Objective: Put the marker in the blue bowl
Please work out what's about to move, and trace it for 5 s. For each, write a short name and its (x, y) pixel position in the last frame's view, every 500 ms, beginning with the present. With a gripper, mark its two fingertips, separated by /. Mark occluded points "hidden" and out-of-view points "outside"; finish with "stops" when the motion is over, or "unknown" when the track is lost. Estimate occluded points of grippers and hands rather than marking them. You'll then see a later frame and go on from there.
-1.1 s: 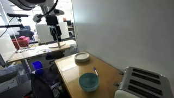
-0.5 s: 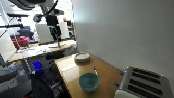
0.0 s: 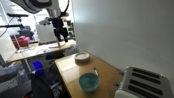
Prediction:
white marker with blue cap: (96, 71) (96, 71) (96, 71) (96, 71) (96, 71) (96, 71) (96, 71) (96, 71) (96, 71) (97, 70) (97, 67)
gripper: (67, 42)/(61, 41) (79, 49)/(71, 49) (88, 55)/(80, 55) (92, 56)/(84, 57) (92, 56)/(84, 57) (93, 58)/(85, 59) (97, 65)/(89, 66) (98, 67)/(91, 69) (97, 68)/(94, 69) (96, 68)/(95, 68) (97, 63)/(95, 63)

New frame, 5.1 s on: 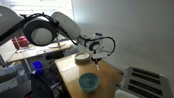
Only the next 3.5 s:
white marker with blue cap: (97, 66) (94, 68) (91, 69) (90, 74) (89, 80) (89, 83) stops
gripper: (97, 63)/(95, 63) (96, 64)/(94, 65) (90, 66)/(89, 66) (92, 70)/(90, 70) (91, 74)/(89, 74) (93, 73)/(87, 73) (92, 64)/(82, 64) (90, 61)/(80, 62)

